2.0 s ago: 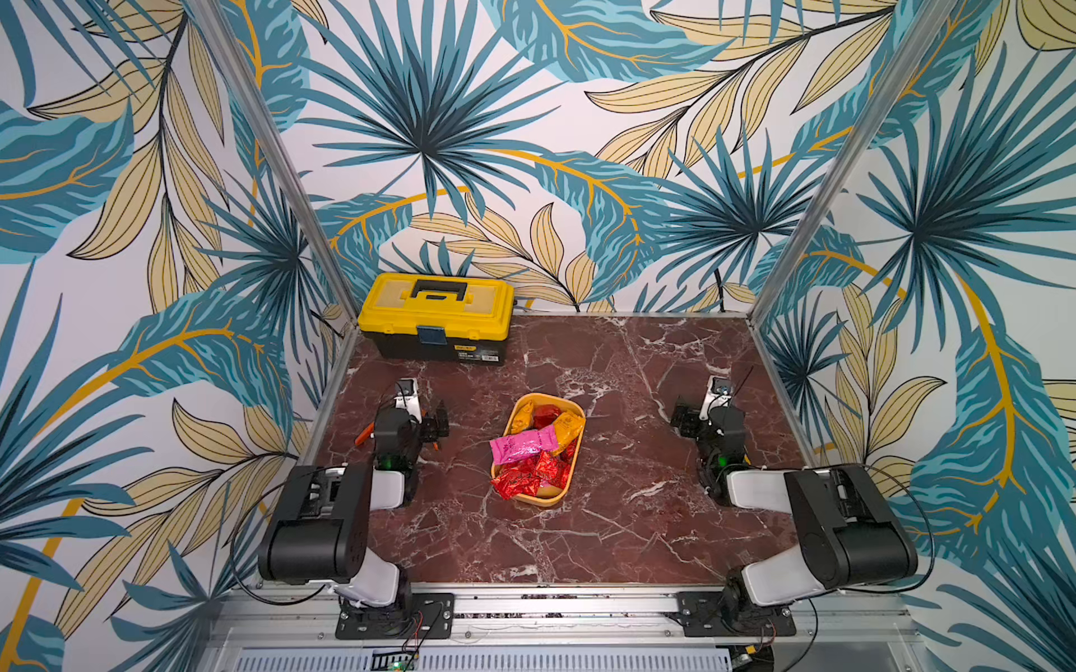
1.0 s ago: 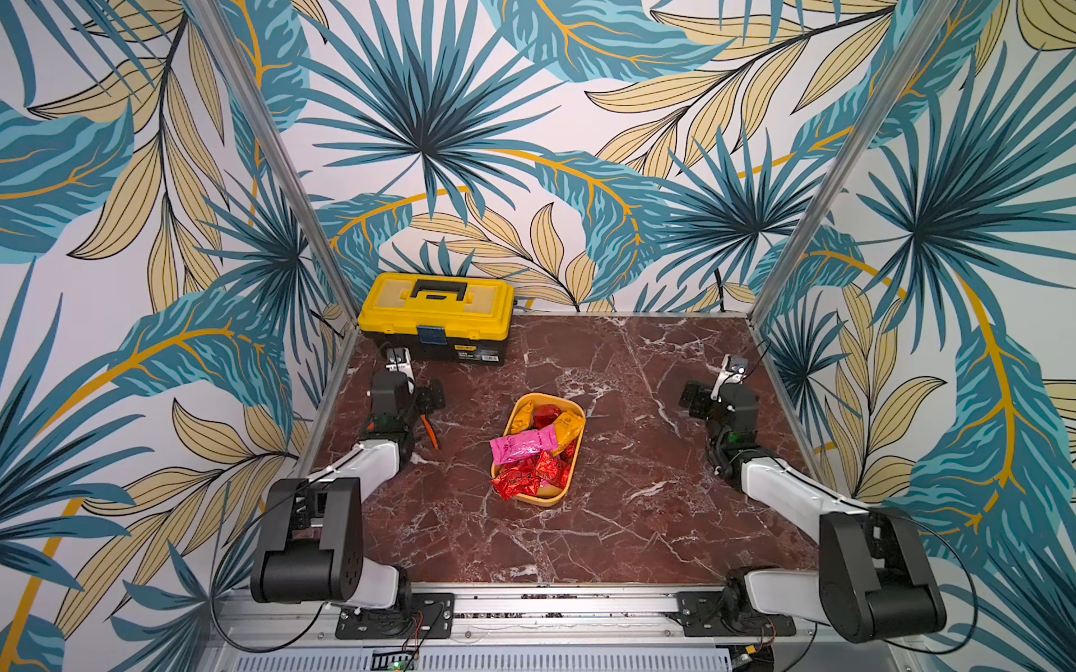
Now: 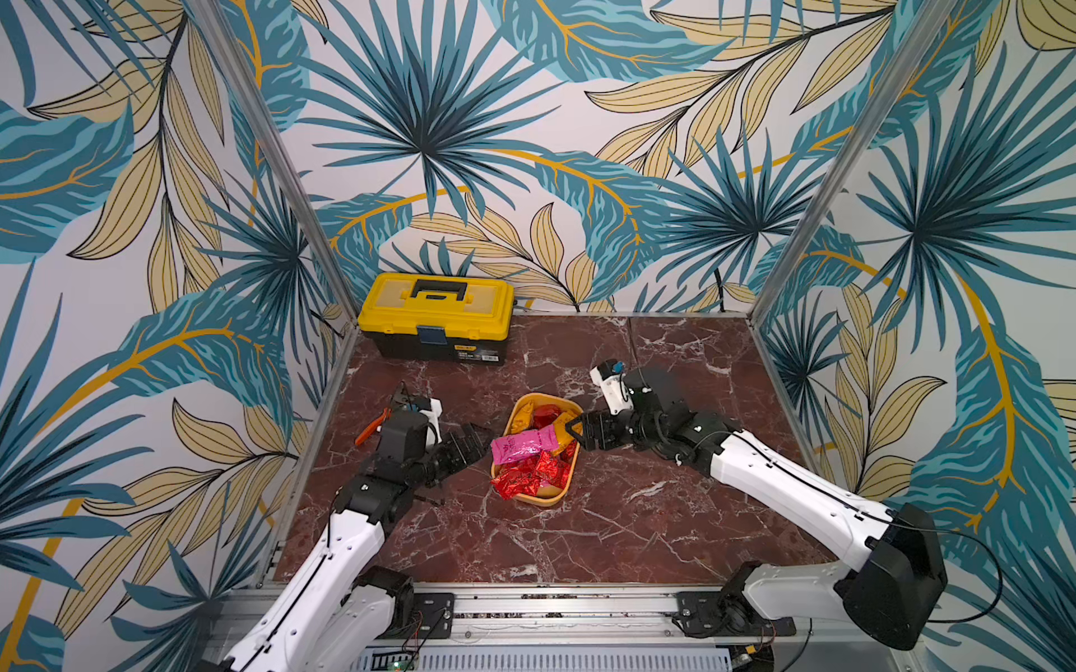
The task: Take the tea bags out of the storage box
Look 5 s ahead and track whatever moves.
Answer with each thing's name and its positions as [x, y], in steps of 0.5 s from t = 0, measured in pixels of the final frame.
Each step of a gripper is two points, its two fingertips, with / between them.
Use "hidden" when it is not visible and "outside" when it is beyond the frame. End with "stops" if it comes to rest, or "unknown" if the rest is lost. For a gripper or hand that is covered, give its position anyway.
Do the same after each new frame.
red tea bag 1: [548, 469] [548, 469] [543, 467] [537, 467] [535, 467] [535, 467] [535, 467] [572, 446] [609, 426] [646, 405] [647, 413]
robot's left gripper: [462, 452]/[492, 433] [463, 461]/[490, 440] [459, 462]/[485, 439] [459, 463]/[484, 439] [461, 467]/[484, 442] [461, 468]/[484, 443] [462, 468]/[485, 442] [462, 467]/[486, 442] [493, 438]/[526, 420] [491, 427]/[535, 420] [465, 447]/[511, 439]
robot's right gripper: [567, 428]/[596, 420] [557, 491]/[580, 466] [545, 482]/[564, 459] [542, 480]/[561, 456] [537, 483]/[558, 456] [537, 481]/[558, 455] [539, 481]/[556, 459] [539, 464]/[557, 445] [570, 420]/[593, 407] [637, 390]/[661, 389] [634, 404]/[661, 405]

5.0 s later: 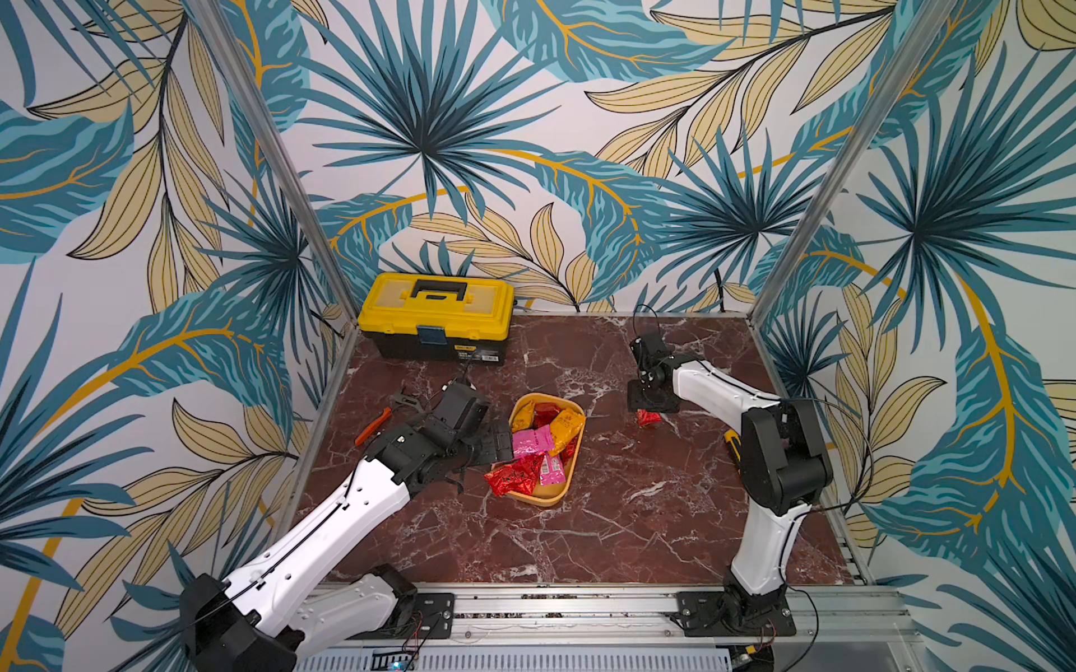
red tea bag 2: [545, 417] [545, 417] [545, 417] [545, 417] [545, 417] [545, 417] [545, 417] [543, 417] [542, 415] [540, 415] [550, 395]
robot's left gripper: [465, 447]/[511, 439] [458, 456]/[502, 445] [463, 461]/[505, 446] [462, 464]/[503, 449] [453, 472]/[494, 455] [450, 478]/[491, 460] stops
robot's right gripper: [634, 404]/[661, 405] [633, 393]/[662, 395] [599, 402]/[616, 407] [582, 412]/[594, 415] [555, 399]/[572, 398] [553, 402]/[569, 400] [549, 402]/[563, 401] [549, 406]/[560, 405] [550, 407]/[553, 407] [546, 406]/[547, 406] [555, 390]/[556, 390]

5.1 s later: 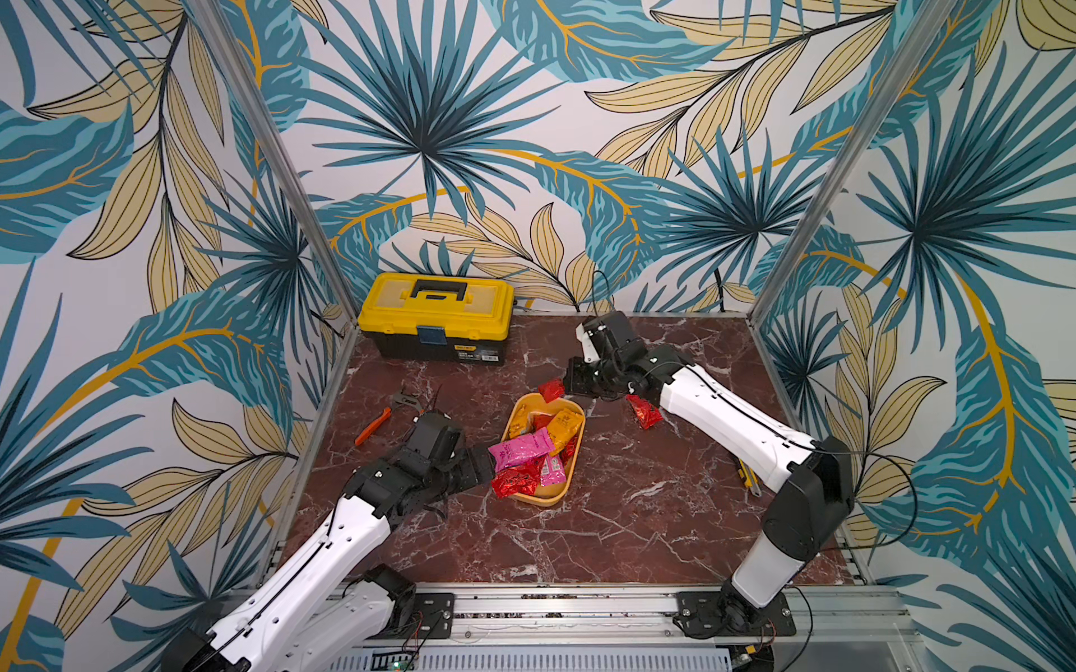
red tea bag 2: [553, 390] [610, 376] [604, 393] [602, 407] stops
robot's left gripper: [453, 478]/[494, 461] [467, 468]/[508, 452] [461, 471]/[501, 453] [456, 474]/[496, 455] [454, 481]/[495, 462] [458, 464]/[504, 458] [511, 437]/[546, 467] [512, 431]/[541, 466] [512, 439]/[537, 469] [516, 442]/[535, 464] [519, 436]/[536, 455]
robot's right gripper: [565, 382]/[566, 382] [620, 370]/[621, 371] [614, 387]/[615, 387] [608, 380]/[627, 384] [562, 406]/[584, 405] [562, 426]/[588, 425] [602, 435]/[634, 434] [602, 443]/[634, 442] stops

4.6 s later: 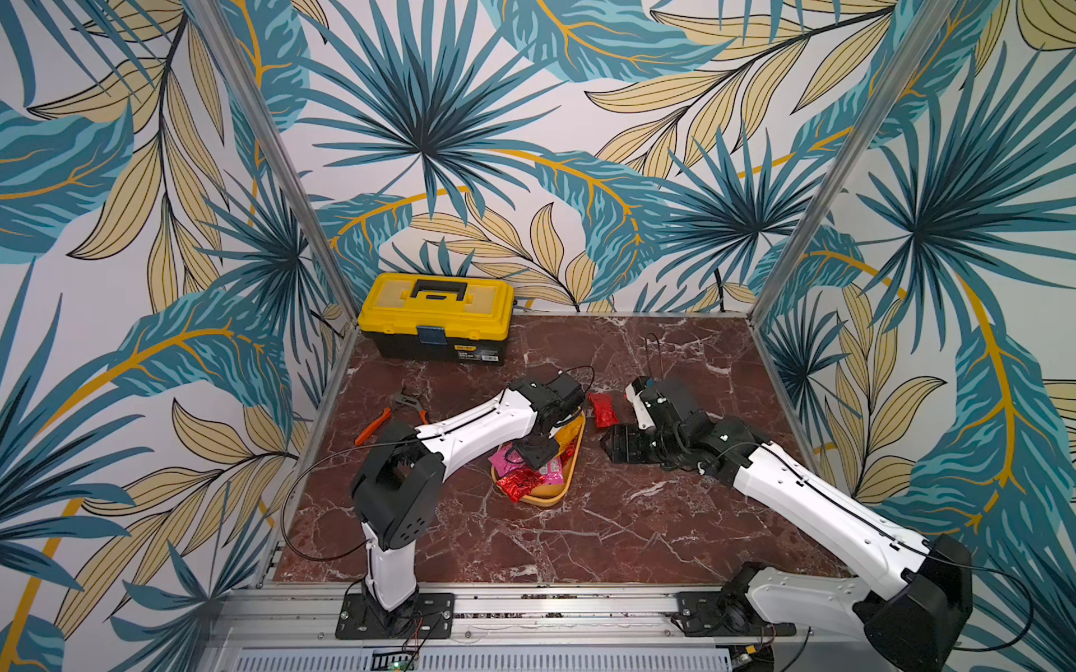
long pink tea bag: [518, 455] [520, 451] [523, 444] [584, 439] [641, 445] [651, 447] [655, 437] stops
robot's left gripper: [517, 440]/[535, 462] [519, 436]/[536, 455] [525, 421]/[543, 440] [578, 413]/[602, 429] [630, 438]/[654, 446] [636, 427]/[673, 435] [588, 385]/[630, 398] [539, 404]/[578, 420] [545, 417]/[578, 433] [546, 426]/[574, 440] [547, 432]/[569, 443]
robot's right gripper: [601, 444]/[633, 444] [604, 442]/[635, 442] [629, 431]/[660, 435] [670, 435]/[701, 446] [685, 451]/[717, 463] [684, 451]/[716, 463] [661, 440]/[690, 450] [618, 440]/[645, 446] stops

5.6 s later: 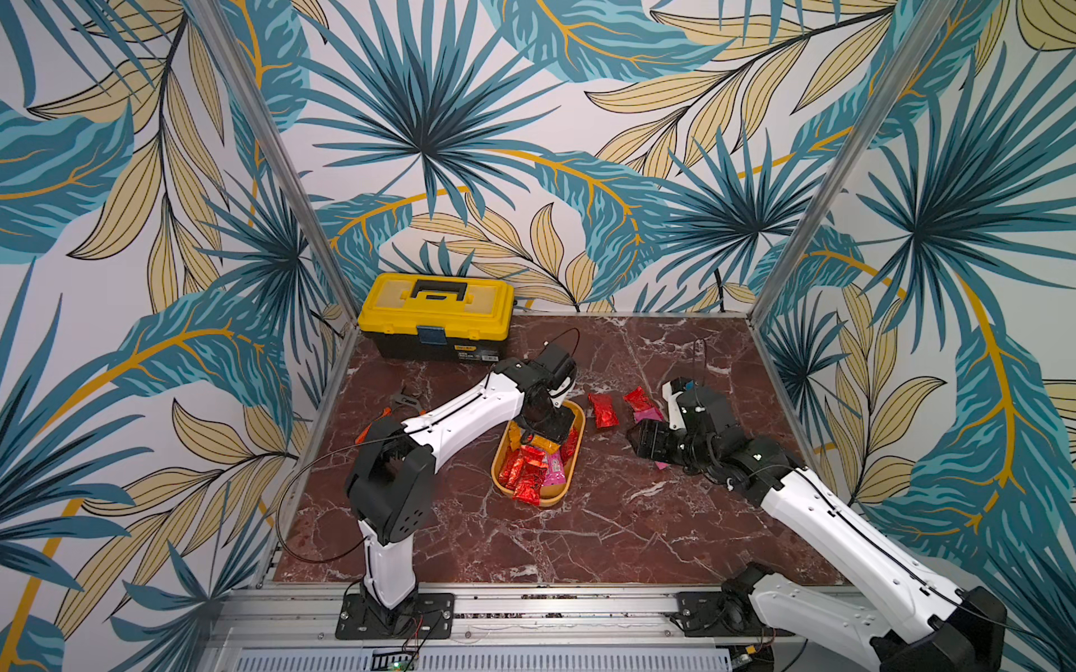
orange tea bag: [546, 438] [595, 447] [616, 459] [623, 460] stops
robot's left gripper: [545, 428]/[567, 437] [593, 431]/[619, 439] [610, 451]/[636, 453] [614, 443]/[649, 443] [596, 399]/[638, 402] [522, 414]/[570, 423] [508, 452]/[553, 466] [514, 472]/[553, 485] [518, 479]/[550, 490] [520, 480]/[545, 489] [516, 473]/[540, 479]
robot's right gripper: [628, 434]/[657, 440] [662, 425]/[690, 436] [669, 439]/[696, 450] [669, 440]/[696, 451] [659, 436]/[686, 446] [612, 432]/[639, 438] [610, 431]/[640, 436] [611, 443]/[641, 448] stops

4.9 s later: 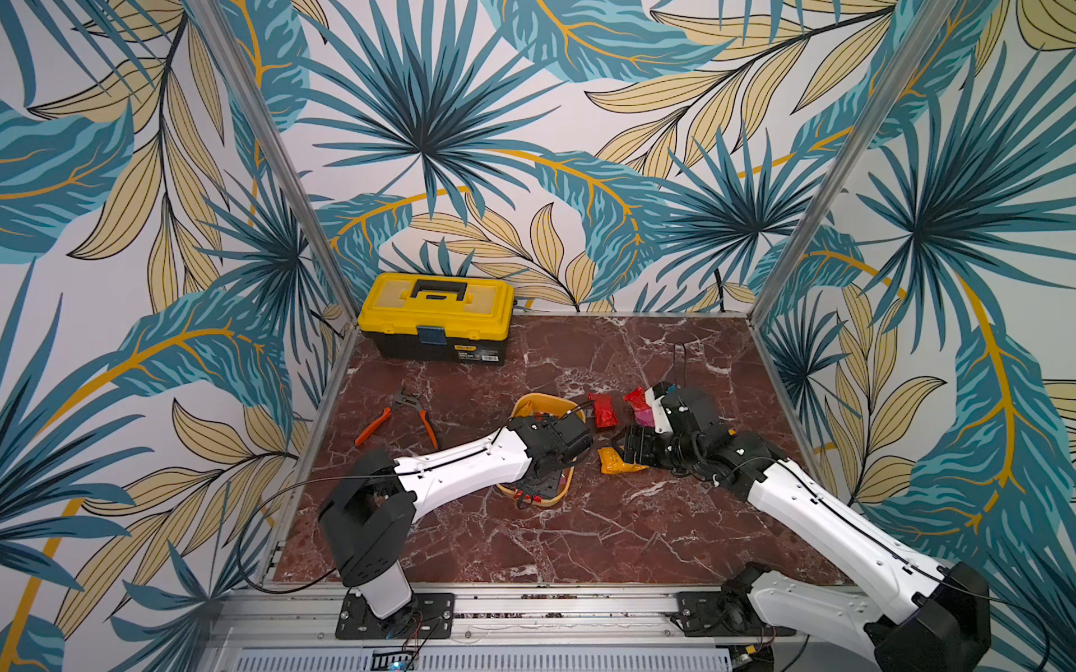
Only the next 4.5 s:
red tea bag 3: [530, 486] [507, 468] [476, 437] stops
robot's left gripper: [518, 477]/[542, 485] [488, 446]/[513, 448] [461, 430]/[485, 429] [466, 435]/[488, 434] [457, 428]/[491, 426] [454, 426]/[493, 419] [436, 465]/[476, 450] [429, 471]/[469, 455] [424, 472]/[465, 456] [422, 478]/[463, 461]
robot's right gripper: [612, 443]/[642, 448] [613, 443]/[643, 447] [612, 440]/[642, 444] [610, 440]/[640, 444] [601, 437]/[629, 442] [548, 436]/[575, 439] [515, 453]/[545, 461] [513, 454]/[543, 466] [511, 461]/[540, 474] [507, 464]/[535, 475]

